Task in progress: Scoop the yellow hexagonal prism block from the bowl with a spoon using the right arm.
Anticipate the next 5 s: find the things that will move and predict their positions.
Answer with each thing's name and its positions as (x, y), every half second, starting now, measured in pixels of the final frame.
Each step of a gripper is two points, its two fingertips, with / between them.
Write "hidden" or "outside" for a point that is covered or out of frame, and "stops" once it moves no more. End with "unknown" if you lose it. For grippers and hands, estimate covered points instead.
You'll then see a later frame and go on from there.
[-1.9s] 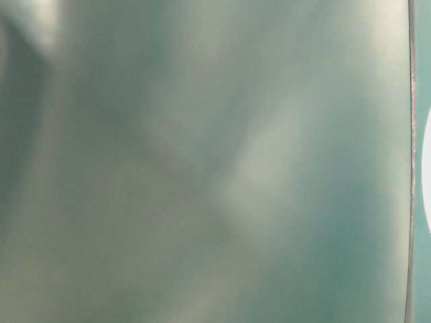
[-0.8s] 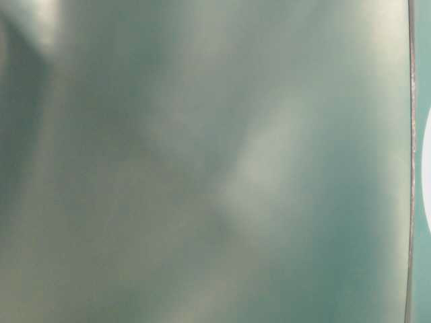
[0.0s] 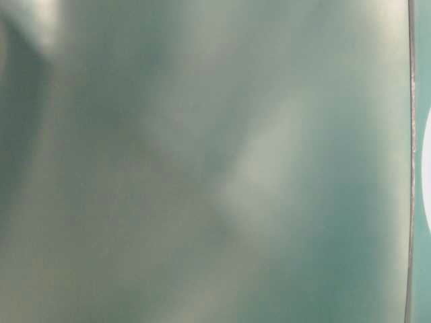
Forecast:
red plastic spoon: hidden hidden hidden hidden hidden hidden (408, 34) (379, 50) (372, 66) (393, 76) (409, 83)
robot's right gripper: outside outside outside outside outside outside outside (306, 22)/(316, 34) (338, 47)/(343, 54) (359, 82)/(360, 81) (398, 79)/(395, 79)

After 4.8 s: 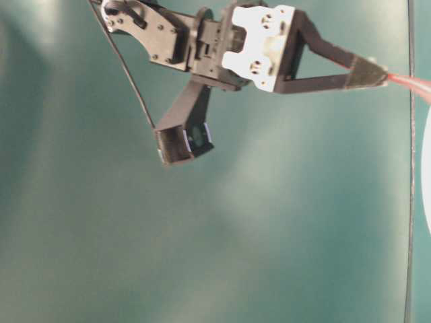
red plastic spoon: (401, 82) (420, 84) hidden hidden hidden (380, 188) (324, 175) (317, 105) (313, 50) (337, 44) (377, 58)
robot's right gripper: (380, 79)/(379, 79) (406, 89)/(402, 87) outside/(430, 98) outside (430, 169)/(422, 159) (366, 186)/(366, 175) (286, 166)/(295, 159) (285, 94)/(294, 94) (269, 17)/(282, 23) (297, 20)/(306, 26) (367, 64)/(365, 64)

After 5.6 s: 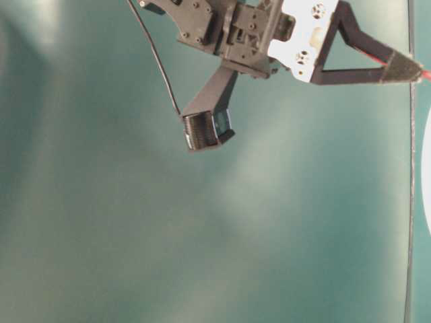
red plastic spoon: (425, 75) hidden hidden hidden (418, 162) (405, 144) (381, 114) (372, 74) (379, 46) (380, 59) (399, 71)
robot's right gripper: (414, 83)/(406, 81) outside/(430, 96) outside outside (425, 164)/(419, 152) (337, 164)/(340, 153) (334, 129)/(340, 121) (341, 50)/(347, 44) (349, 30)/(352, 24) (339, 65)/(342, 56) (380, 75)/(377, 63)

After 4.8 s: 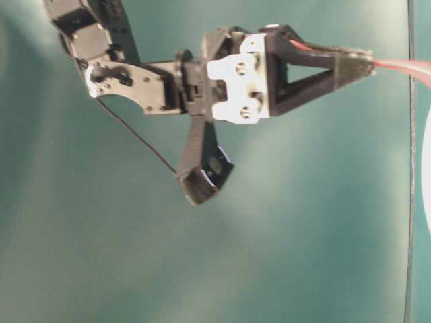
red plastic spoon: (391, 65) (413, 81) (421, 94) (422, 123) (426, 154) (421, 171) (396, 183) (372, 196) (352, 176) (315, 138) (321, 76)
robot's right gripper: (367, 70)/(366, 59) (399, 93)/(395, 80) (424, 110)/(418, 95) (425, 149)/(420, 132) (415, 178)/(412, 158) (405, 193)/(403, 172) (373, 202)/(375, 181) (333, 199)/(340, 180) (318, 168)/(328, 152) (286, 131)/(301, 120) (257, 29)/(279, 36)

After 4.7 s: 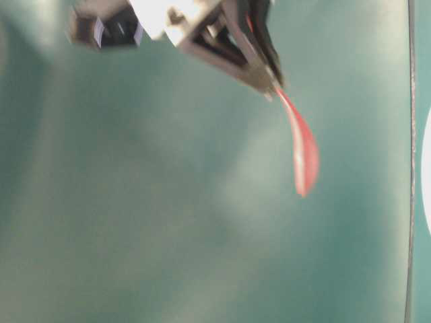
red plastic spoon: (292, 114) (344, 44) hidden hidden hidden hidden hidden hidden hidden hidden hidden
robot's right gripper: (254, 87)/(274, 83) outside outside outside outside outside outside (347, 58)/(341, 68) (326, 201)/(326, 182) (323, 269)/(327, 244) (341, 261)/(344, 231)

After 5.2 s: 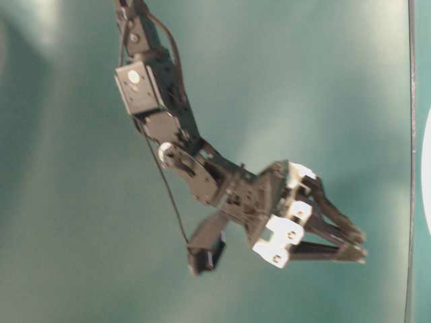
robot's right gripper: (359, 268)/(359, 236) (422, 273)/(415, 239) outside outside outside outside outside outside outside outside outside

